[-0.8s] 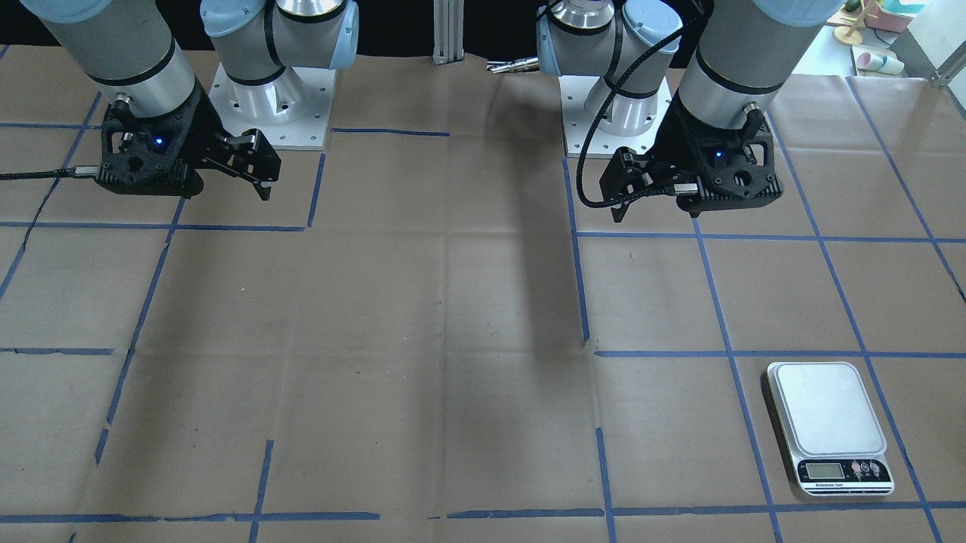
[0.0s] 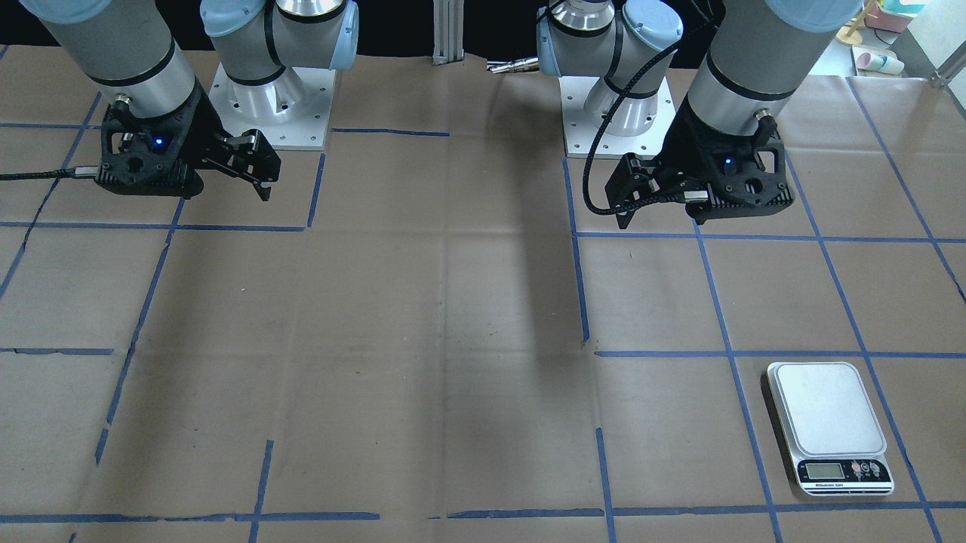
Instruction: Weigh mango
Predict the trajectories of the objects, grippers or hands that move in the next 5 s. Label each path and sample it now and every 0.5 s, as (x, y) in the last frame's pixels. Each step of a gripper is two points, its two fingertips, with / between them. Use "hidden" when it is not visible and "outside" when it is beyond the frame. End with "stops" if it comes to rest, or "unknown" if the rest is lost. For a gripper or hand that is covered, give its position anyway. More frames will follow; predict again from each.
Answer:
robot's left gripper: (691, 221)/(622, 224) (806, 250)/(740, 254) outside/(931, 312) outside outside outside outside outside outside outside/(938, 393) (870, 383)/(833, 387)

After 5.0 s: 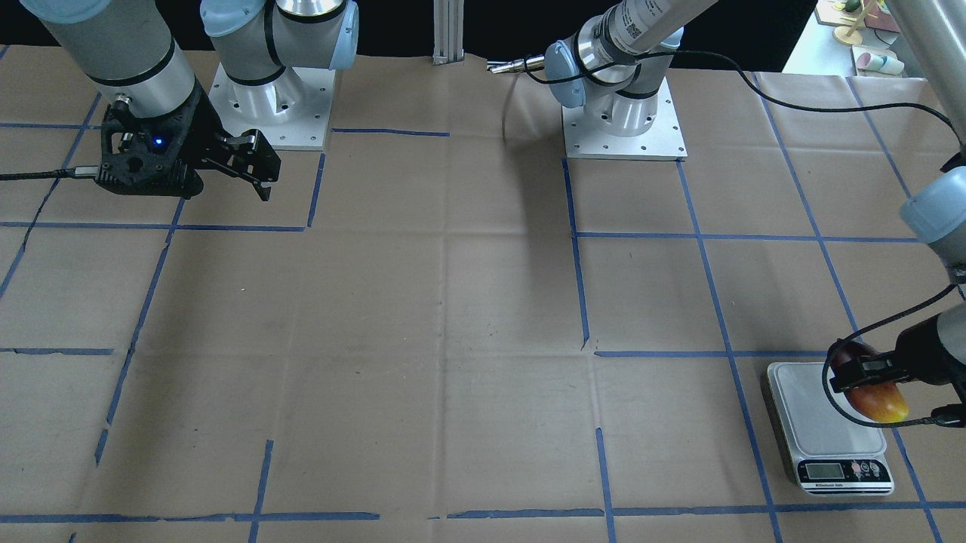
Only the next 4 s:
red-yellow mango: (872, 383) (858, 392) (846, 400) (849, 399) stops
robot's left gripper: (874, 382)/(837, 386) (845, 396)/(810, 399) (881, 415)/(828, 421) (927, 371)/(868, 377) (885, 293)/(822, 303) (782, 249)/(715, 261) (693, 233)/(623, 239) (668, 205)/(600, 206) (672, 203)/(604, 203)

